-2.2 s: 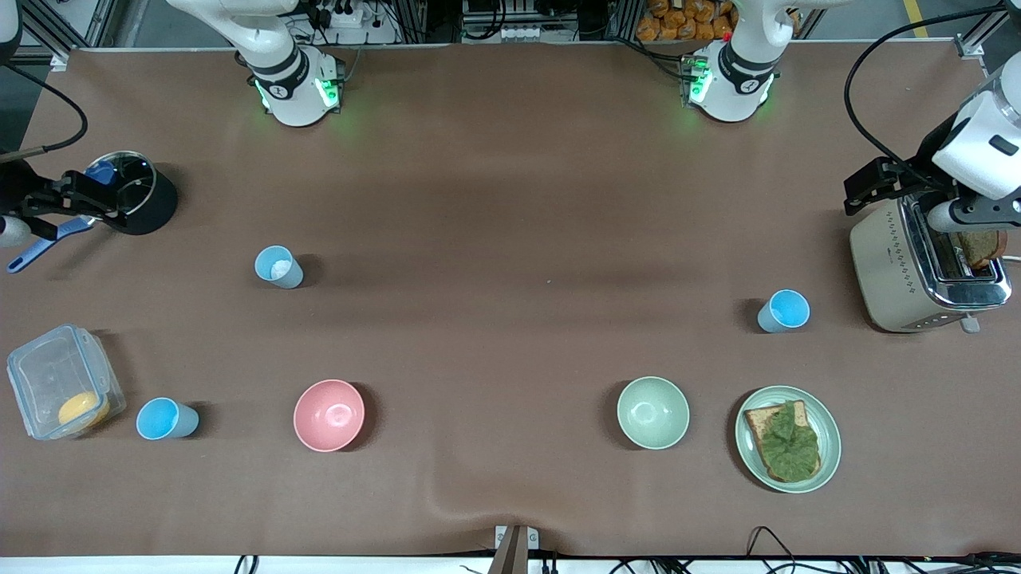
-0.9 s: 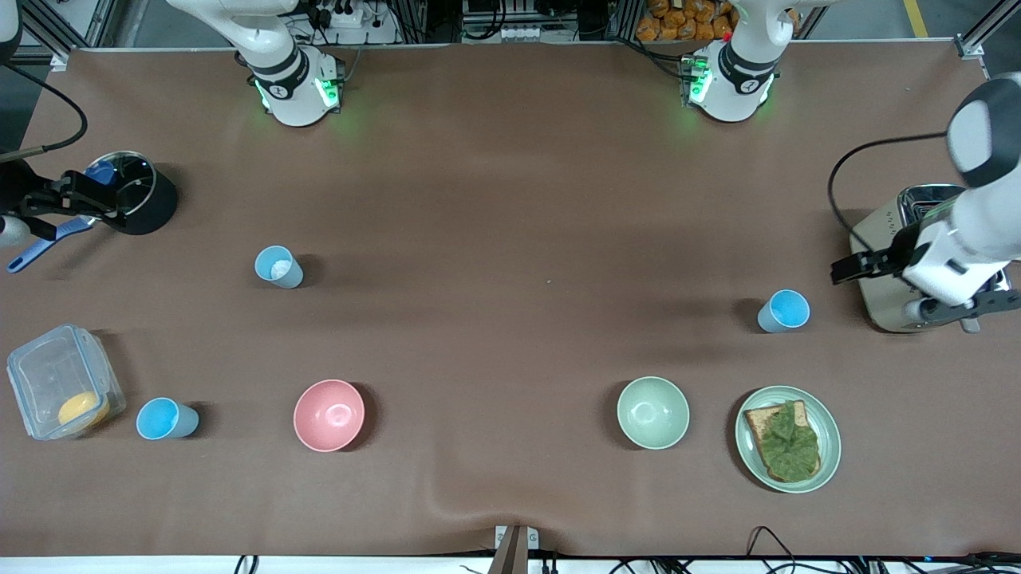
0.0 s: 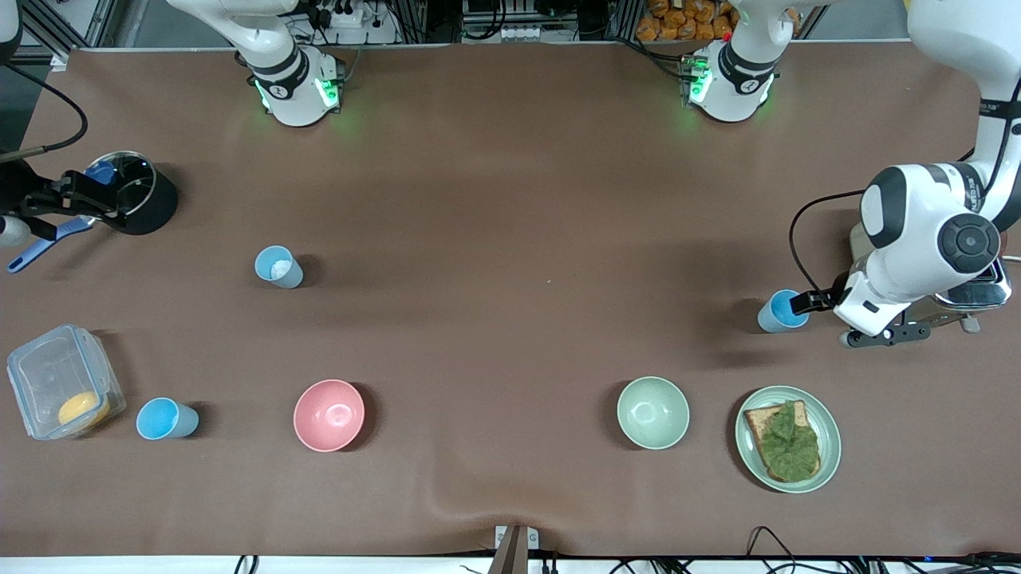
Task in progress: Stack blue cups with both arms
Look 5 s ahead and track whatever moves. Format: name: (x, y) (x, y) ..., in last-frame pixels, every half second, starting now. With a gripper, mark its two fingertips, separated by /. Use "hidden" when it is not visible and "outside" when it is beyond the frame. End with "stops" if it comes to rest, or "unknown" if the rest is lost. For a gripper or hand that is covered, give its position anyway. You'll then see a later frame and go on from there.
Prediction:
bright blue cup: (783, 311) (783, 311) (783, 311) (785, 312) (793, 306) (807, 277) (813, 250) (808, 239) (808, 239) (814, 240) (828, 241)
robot's left gripper: (797, 312)/(843, 305) (796, 314)/(840, 307) (790, 312)/(822, 307) (794, 311)/(802, 310) (805, 309)/(807, 308) (827, 278)/(828, 278) (838, 249)/(839, 249) (826, 241)/(828, 241) (828, 241)/(830, 241) (836, 242)/(838, 242) (852, 242)/(853, 242)
robot's right gripper: (58, 234)/(122, 222) (59, 234)/(123, 223) (60, 234)/(124, 223) (60, 235)/(124, 223) (61, 235)/(125, 223) (83, 246)/(143, 234) (164, 279)/(215, 265) (201, 284)/(246, 273) (217, 284)/(260, 275) (223, 285)/(263, 274) (232, 281)/(269, 271)

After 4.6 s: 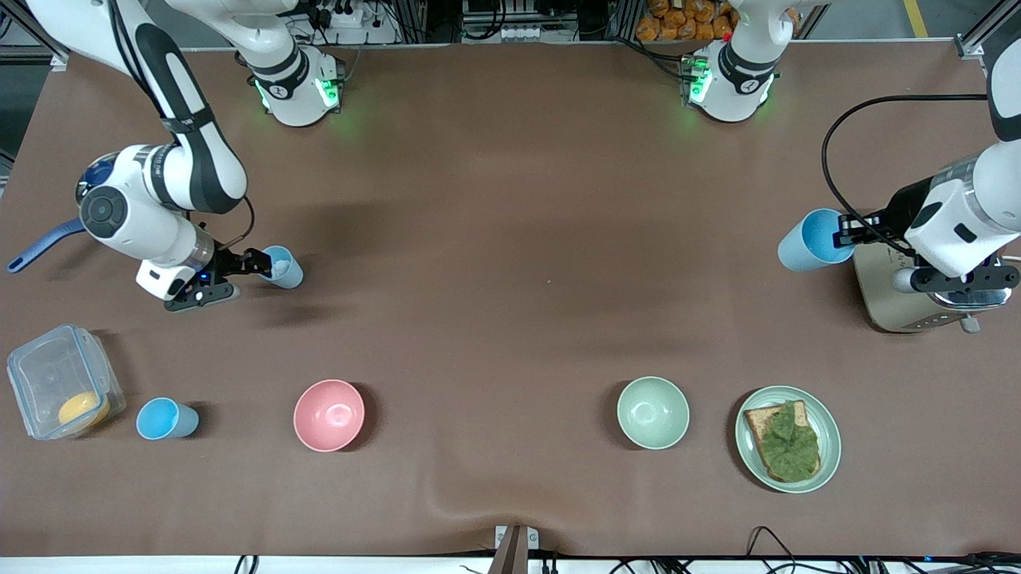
bright blue cup: (815, 241) (831, 241) (831, 241) (834, 238) (827, 234) (818, 233) (814, 231) (749, 230) (679, 228) (586, 225) (526, 241)
pale blue cup: (279, 266) (279, 266) (279, 271) (308, 274) (397, 259) (481, 248) (506, 255) stops
robot's left gripper: (837, 242)/(838, 242) (851, 242)/(853, 242) (852, 242)/(853, 242) (854, 239)/(856, 239) (849, 235)/(850, 235) (839, 234)/(841, 234) (836, 234)/(838, 234) (825, 233)/(826, 233) (763, 226)/(764, 226) (601, 225)/(603, 225) (539, 240)/(540, 240)
robot's right gripper: (225, 284)/(266, 273) (236, 281)/(268, 272) (259, 277)/(261, 276) (286, 280)/(288, 280) (377, 262)/(379, 262) (466, 248)/(468, 248) (490, 254)/(492, 254) (476, 256)/(500, 258) (411, 260)/(457, 266) (281, 287)/(330, 290) (148, 254)/(200, 251)

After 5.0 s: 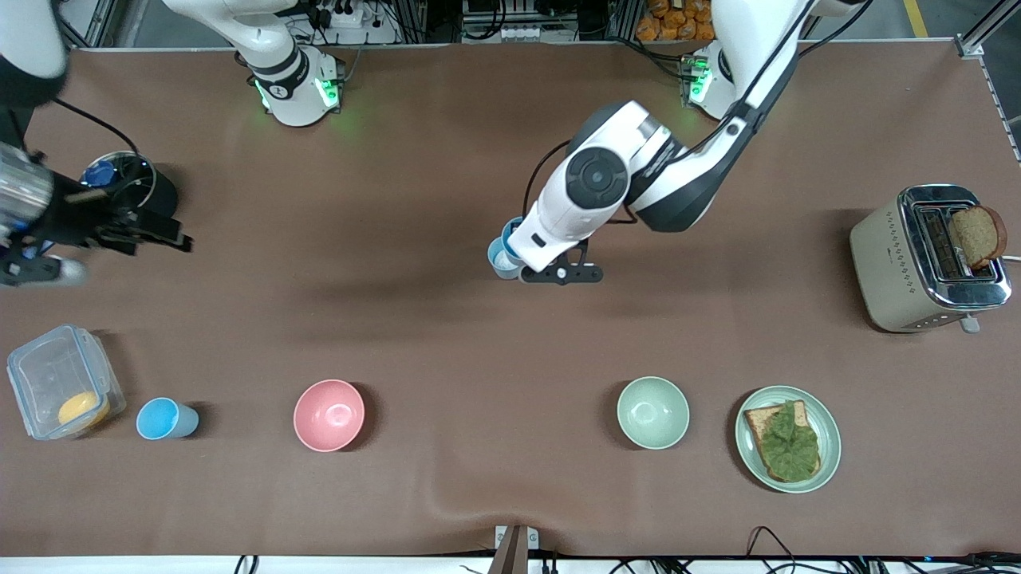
robot's left gripper: (538, 241)/(540, 241) (529, 246)/(531, 246) (526, 246)/(528, 247) (522, 242)/(523, 242) (515, 242)/(525, 244) (522, 257)/(571, 261) (680, 265)/(741, 257) (765, 219)/(831, 213) (832, 167)/(902, 162) (843, 197)/(909, 196) (848, 182)/(913, 179)
robot's right gripper: (141, 250)/(193, 248) (90, 232)/(150, 231) (99, 232)/(158, 231) (77, 232)/(141, 232) (81, 233)/(144, 233) stops

